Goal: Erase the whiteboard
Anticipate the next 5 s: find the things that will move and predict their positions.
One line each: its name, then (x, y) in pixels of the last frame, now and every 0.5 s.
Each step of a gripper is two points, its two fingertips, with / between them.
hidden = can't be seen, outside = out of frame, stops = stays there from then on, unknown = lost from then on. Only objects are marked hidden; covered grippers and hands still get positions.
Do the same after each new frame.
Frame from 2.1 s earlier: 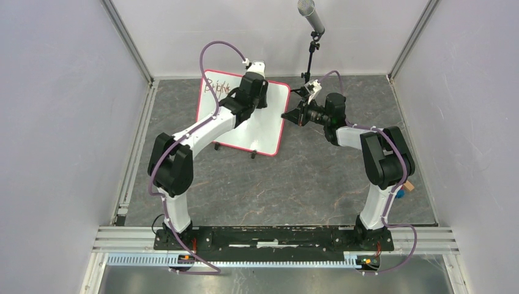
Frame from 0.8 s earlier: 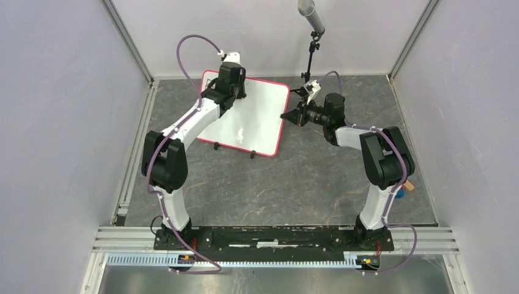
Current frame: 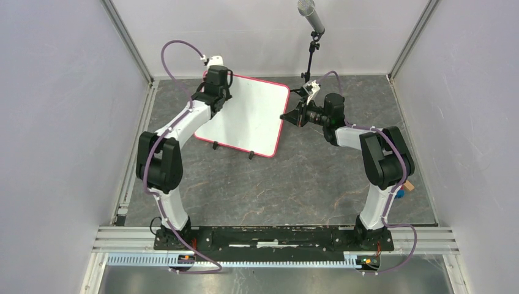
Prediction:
yellow bone-shaped eraser: hidden hidden (213, 98) (220, 87) (210, 91) (210, 86) (208, 93) (211, 86) (211, 89) (222, 87) hidden
robot's left gripper: (220, 92)/(226, 91) (219, 92)/(224, 91) (209, 92)/(214, 91) (215, 81)/(221, 79) (203, 90)/(208, 88) (209, 78)/(214, 75) (201, 96)/(206, 93) (211, 78)/(216, 75) (206, 91)/(210, 88) (216, 78)/(221, 76) (248, 100)/(254, 101)

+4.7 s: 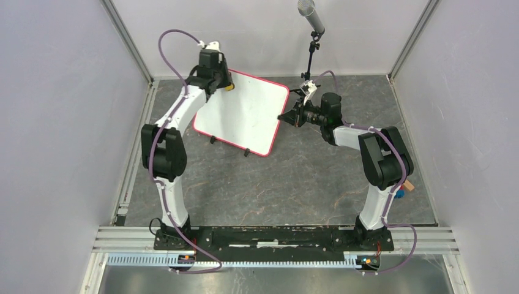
yellow bone-shaped eraser: (228, 84) hidden (202, 105) hidden hidden hidden hidden (230, 110) hidden hidden hidden
robot's left gripper: (226, 81)/(232, 80) (242, 100)/(248, 100) (200, 101)/(205, 99) (241, 105)/(247, 104) (216, 113)/(221, 112) (238, 121)/(243, 120) (268, 110)/(273, 110) (224, 107)/(229, 105) (275, 98)/(281, 98) (249, 95)/(255, 94) (222, 83)/(228, 82)

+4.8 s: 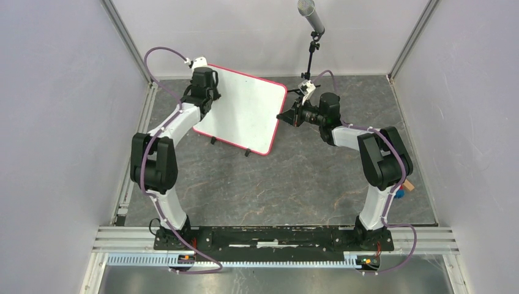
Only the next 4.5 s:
yellow bone-shaped eraser: hidden hidden hidden hidden (208, 130) hidden hidden (261, 199) stops
robot's left gripper: (210, 91)/(215, 90) (250, 79)/(255, 79) (208, 80)/(214, 78) (200, 105)/(205, 103) (207, 125)/(211, 122) (237, 94)/(242, 93) (226, 130)/(231, 129) (245, 185)/(253, 187) (239, 184)/(260, 190) (219, 140)/(237, 151)
robot's right gripper: (278, 116)/(279, 116) (277, 116)/(278, 116) (277, 116)/(278, 116) (277, 116)/(277, 116) (277, 116)/(277, 116) (277, 116)/(277, 115) (275, 119)/(279, 116) (282, 126)/(295, 116) (314, 142)/(334, 132) (359, 146)/(387, 136)

